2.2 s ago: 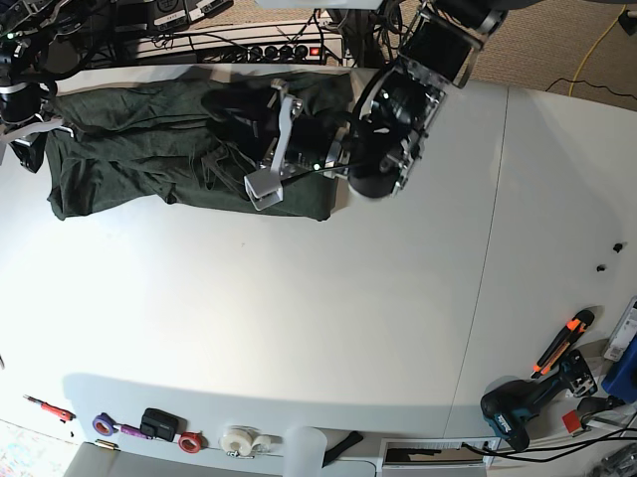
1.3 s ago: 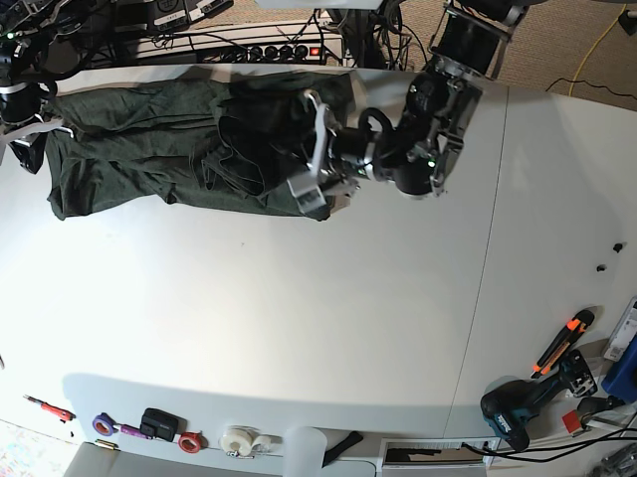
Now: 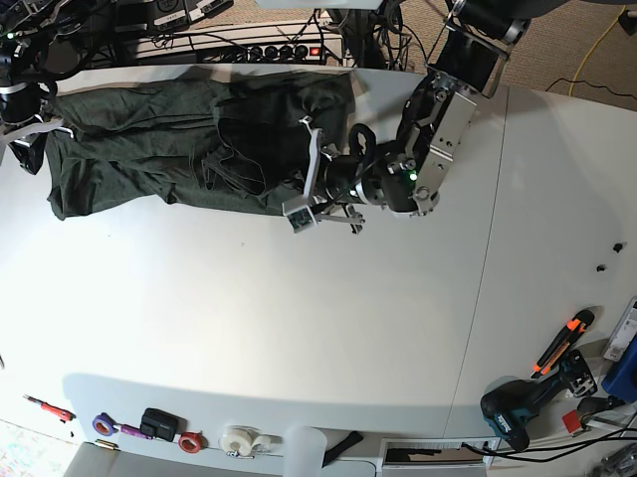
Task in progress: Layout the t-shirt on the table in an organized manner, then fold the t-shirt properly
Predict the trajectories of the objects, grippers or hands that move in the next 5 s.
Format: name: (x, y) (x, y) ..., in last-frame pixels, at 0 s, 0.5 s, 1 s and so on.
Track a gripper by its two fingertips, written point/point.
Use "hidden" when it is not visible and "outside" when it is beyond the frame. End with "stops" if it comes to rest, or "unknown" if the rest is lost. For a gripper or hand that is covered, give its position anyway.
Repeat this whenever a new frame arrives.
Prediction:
robot's left gripper: (285, 183)/(285, 183) (252, 184)/(252, 183) (202, 236)/(202, 236) (283, 205)/(283, 205) (302, 136)/(289, 112) (264, 133)/(251, 109) (257, 119)/(255, 115) (214, 114)/(213, 112) (207, 119)/(197, 91) (212, 119)/(202, 91) (221, 125)/(211, 97)
robot's right gripper: (43, 165)/(42, 164) (42, 165)/(42, 165) (44, 168)/(44, 168) (45, 168)/(44, 168) (45, 169)/(45, 169) (46, 168)/(45, 167) (46, 169)/(46, 169) (46, 169)/(46, 169) (46, 169)/(46, 169) (20, 174)/(1, 166) (15, 196)/(9, 182)

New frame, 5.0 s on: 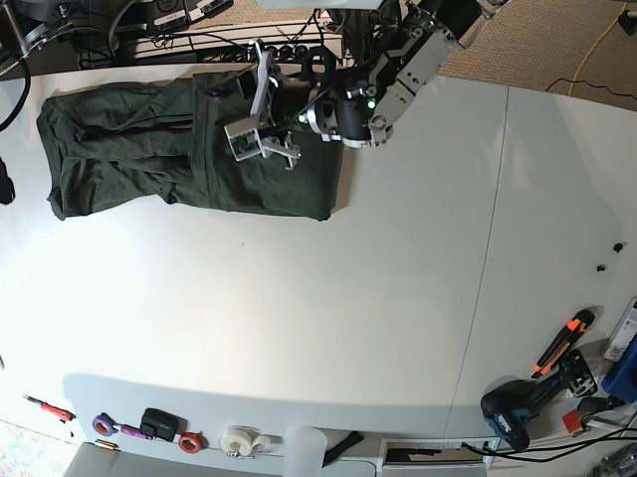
dark green t-shirt: (197, 145) (197, 145) (199, 145) (200, 144) (213, 143) (225, 142) (245, 141) (262, 142) (265, 142) stops
robot's left gripper: (221, 125)/(211, 97) (221, 127)/(211, 99) (221, 132)/(211, 103) (222, 133)/(211, 105) (228, 162)/(215, 133) (234, 169)/(220, 140) (233, 172)/(219, 144) (353, 269)/(328, 253) (386, 274)/(361, 260) (386, 274)/(361, 260) (386, 266)/(362, 252)
robot's right gripper: (15, 196)/(9, 182) (42, 170)/(34, 155) (80, 186)/(72, 172) (83, 171)/(82, 169) (75, 208)/(74, 207) (140, 188)/(140, 188) (214, 186)/(213, 187) (276, 178)/(275, 179) (315, 163)/(314, 164) (329, 160)/(312, 178) (177, 185)/(153, 189)

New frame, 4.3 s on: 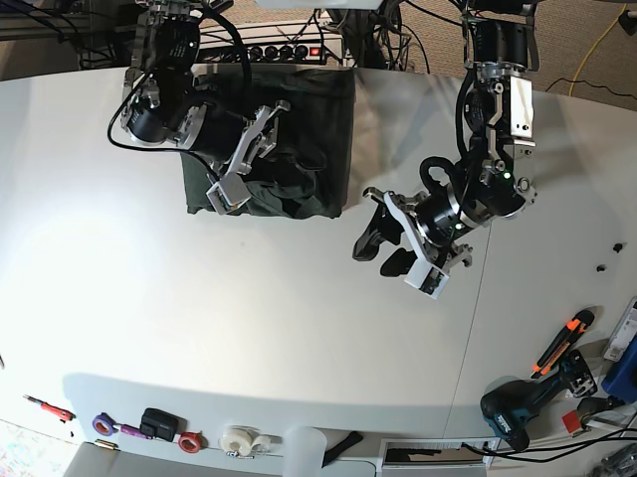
robot's left gripper: (386, 274)/(361, 260) (386, 270)/(362, 256) (384, 266)/(359, 251) (384, 266)/(359, 251) (384, 266)/(359, 251) (384, 266)/(359, 251) (384, 266)/(359, 251) (384, 266)/(359, 251) (384, 266)/(359, 251) (384, 261)/(360, 246) (384, 260)/(359, 246)
robot's right gripper: (322, 153)/(303, 170) (241, 200)/(217, 214) (199, 163)/(183, 163) (214, 157)/(199, 159) (249, 153)/(231, 157) (261, 152)/(260, 152) (263, 161)/(262, 162) (267, 159)/(259, 164) (262, 155)/(260, 156) (225, 139)/(224, 139) (219, 119)/(219, 119)

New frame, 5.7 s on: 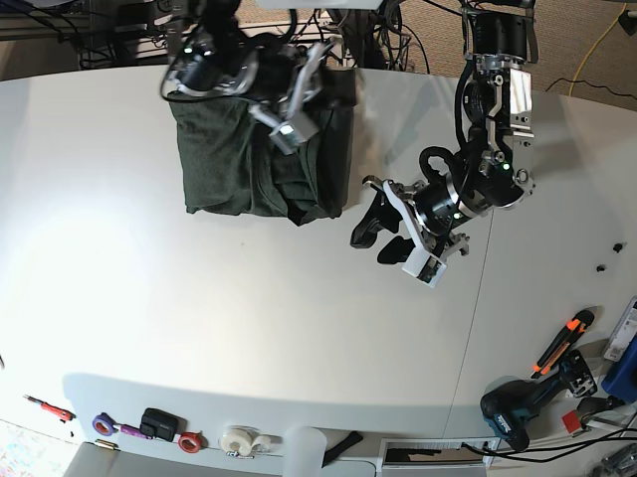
dark green t-shirt: (266, 141) (266, 141) (266, 141) (266, 142) (260, 152) (264, 160) (271, 167) (273, 167) (280, 164) (286, 162) (286, 162)
robot's left gripper: (384, 262)/(359, 247) (387, 261)/(362, 247) (363, 196)/(362, 196) (301, 79)/(301, 79) (306, 119)/(306, 118) (321, 211)/(321, 211) (325, 245)/(325, 245) (326, 252)/(326, 252) stops
robot's right gripper: (350, 92)/(350, 93) (307, 153)/(307, 154) (154, 257)/(153, 257) (212, 224)/(212, 224) (202, 195)/(202, 195) (184, 162)/(184, 162) (206, 145)/(206, 145) (205, 140)/(205, 140) (225, 115)/(224, 115) (218, 114)/(218, 114) (175, 170)/(167, 175)

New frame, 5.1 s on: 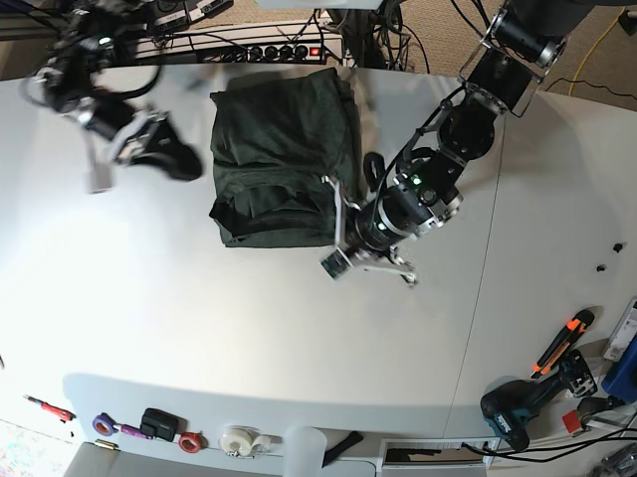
dark green t-shirt: (286, 162) (286, 162) (263, 178) (172, 199) (145, 201) (132, 206) (118, 214) (105, 221) (63, 205) (33, 193) (36, 191)
robot's left gripper: (336, 262)/(336, 262) (358, 281)/(358, 281) (382, 296)/(381, 296) (380, 294)/(379, 294) (380, 294)/(379, 294) (379, 294)/(379, 294) (379, 294)/(379, 294) (380, 294)/(379, 294) (380, 290)/(380, 290) (376, 289)/(376, 288) (377, 285)/(377, 285)
robot's right gripper: (204, 164)/(196, 169) (334, 138)/(334, 138) (310, 142)/(310, 143) (172, 149)/(171, 149) (160, 141)/(159, 141) (200, 127)/(199, 127) (204, 151)/(204, 151) (157, 208)/(156, 208) (80, 192)/(80, 192) (87, 211)/(86, 211) (16, 233)/(16, 232)

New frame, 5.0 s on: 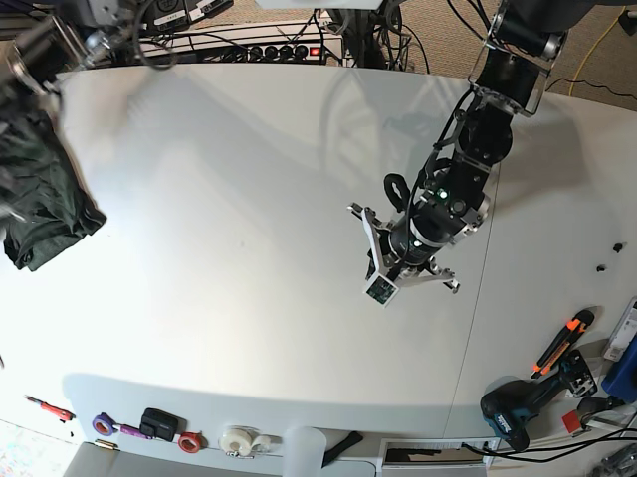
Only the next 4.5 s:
dark green t-shirt: (36, 191) (36, 191) (36, 191) (36, 191) (39, 199) (42, 214) stops
robot's left gripper: (377, 285)/(377, 285) (353, 275)/(352, 274) (353, 275)/(353, 274) (353, 275)/(353, 274) (353, 274)/(353, 274) (354, 274)/(353, 274) (354, 274)/(354, 274) (350, 248)/(350, 248) (468, 173)/(468, 173) (485, 92)/(484, 92)
robot's right gripper: (16, 233)/(16, 232) outside (9, 104)/(9, 104) (25, 102)/(25, 102) (52, 127)/(51, 127) (79, 152)/(78, 151) (114, 154)/(113, 154) (90, 197)/(90, 197) (71, 150)/(71, 150) (93, 67)/(92, 67)

